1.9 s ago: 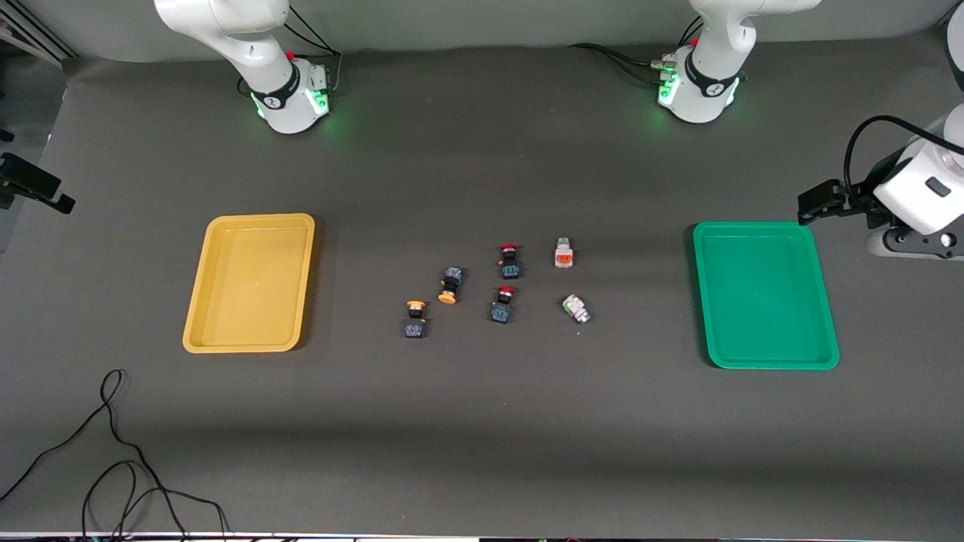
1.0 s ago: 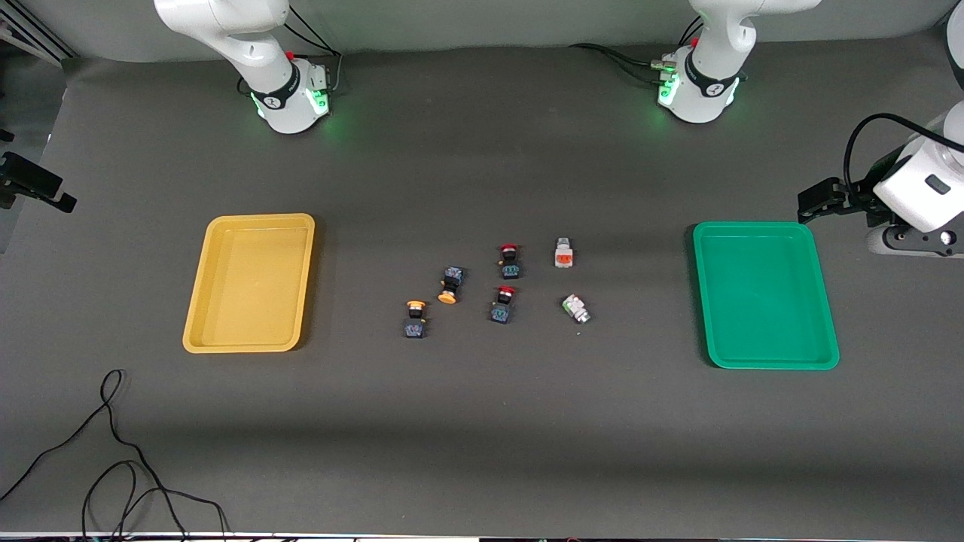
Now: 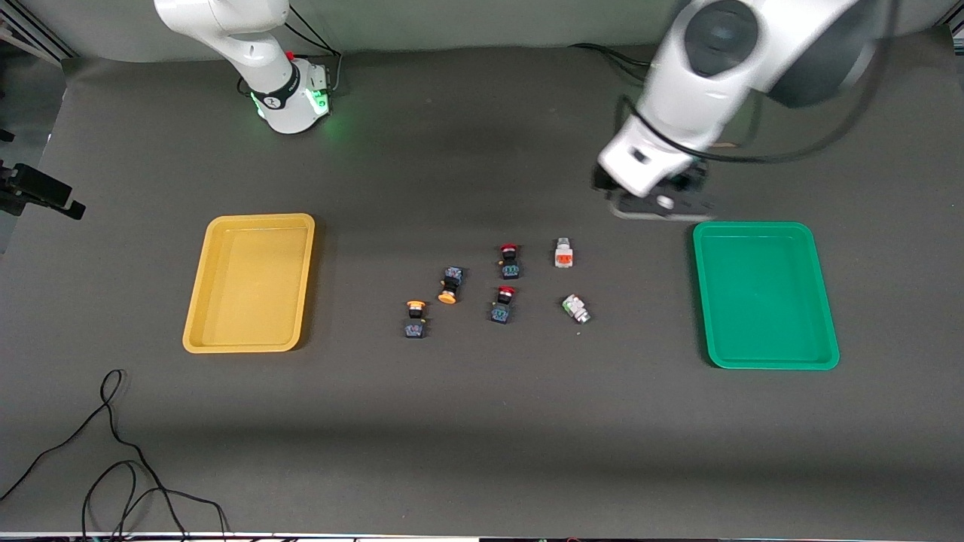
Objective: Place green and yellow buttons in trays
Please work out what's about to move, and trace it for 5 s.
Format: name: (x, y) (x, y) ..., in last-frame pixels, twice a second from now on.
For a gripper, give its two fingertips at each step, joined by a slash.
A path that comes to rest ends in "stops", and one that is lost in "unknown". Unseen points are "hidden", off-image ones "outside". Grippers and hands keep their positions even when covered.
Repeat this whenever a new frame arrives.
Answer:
white button with orange end: (563, 253) (563, 253) (563, 253) (563, 253) hidden hidden hidden hidden (690, 261) (771, 275) (744, 291)
yellow-capped black button: (416, 318) (416, 318) (416, 318) (416, 318) (416, 318) (416, 318) (416, 318) (416, 318) (416, 318) (407, 316) (356, 308)
robot's left gripper: (609, 195)/(665, 196) (550, 185)/(601, 185) (545, 216)/(587, 218) (542, 243)/(580, 244) (550, 253)/(588, 256) (552, 255)/(581, 256) (554, 259)/(571, 259) (573, 263)/(592, 262) (694, 266)/(715, 264) (762, 282)/(782, 280) (727, 298)/(744, 297)
robot's right gripper: (25, 210)/(81, 214) (34, 217)/(89, 221) (38, 220)/(93, 223) (79, 245)/(130, 245) (168, 295)/(213, 298) (239, 314)/(280, 319) (320, 321)/(361, 329) (363, 324)/(403, 332) (384, 329)/(422, 337) (399, 327)/(423, 332) (377, 327)/(395, 329)

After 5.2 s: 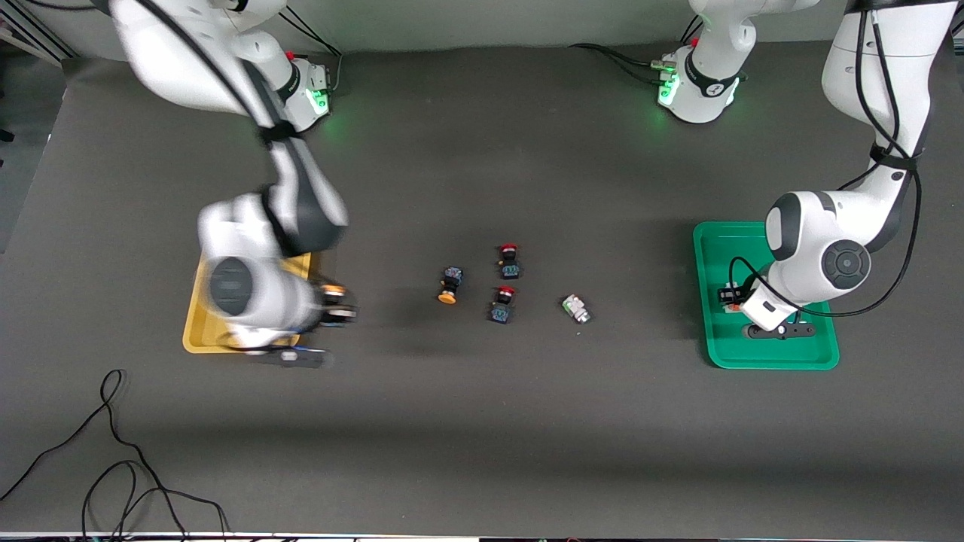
white and green button: (575, 309) (575, 309) (575, 309) (575, 309) (575, 309) hidden hidden (577, 313) (598, 297) (707, 288) (807, 291)
yellow-capped black button: (334, 304) (257, 299) (262, 301) (268, 301) (268, 301) hidden (268, 301) stops
yellow-capped black button: (450, 285) (450, 285) (450, 285) (450, 285) (450, 285) (450, 285) (450, 285) hidden (450, 291) (409, 292) (317, 290)
robot's left gripper: (723, 301)/(741, 300) (731, 305)/(774, 302) (772, 305)/(823, 302) (640, 295)/(688, 288) (564, 287)/(605, 268) (557, 308)/(593, 290) (561, 311)/(584, 299) (568, 313)/(581, 306) (602, 297)/(618, 291) (688, 284)/(706, 280) (832, 277)/(851, 277)
robot's right gripper: (319, 316)/(338, 317) (233, 309)/(252, 308) (251, 307)/(268, 306) (240, 306)/(275, 304) (244, 297)/(287, 297) (339, 287)/(381, 292) (412, 289)/(451, 295) (429, 290)/(467, 294) (446, 294)/(459, 296) (415, 299)/(429, 302) (297, 296)/(312, 297)

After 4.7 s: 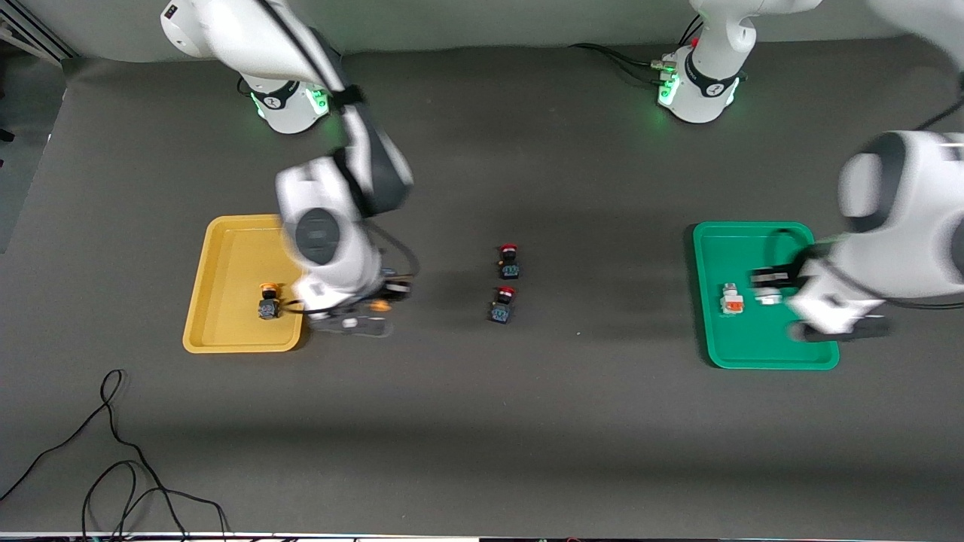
white and green button: (768, 291) (833, 291) (812, 288) (787, 287) stops
yellow-capped black button: (383, 294) (273, 288) (235, 287) (236, 292) stops
robot's left gripper: (751, 281)/(769, 279) (852, 279)/(871, 279) (797, 287)/(813, 287) (777, 287)/(799, 288) (812, 288)/(858, 289) (876, 255)/(936, 256) (830, 222)/(893, 225) (806, 210)/(869, 214) stops
robot's right gripper: (376, 297)/(391, 299) (257, 293)/(272, 292) (222, 294)/(237, 292) (229, 300)/(242, 298) (225, 308)/(251, 302) (185, 307)/(223, 296) (113, 282)/(161, 274) (41, 233)/(100, 232) (37, 226)/(95, 226) (45, 227)/(101, 227) (52, 220)/(105, 221)

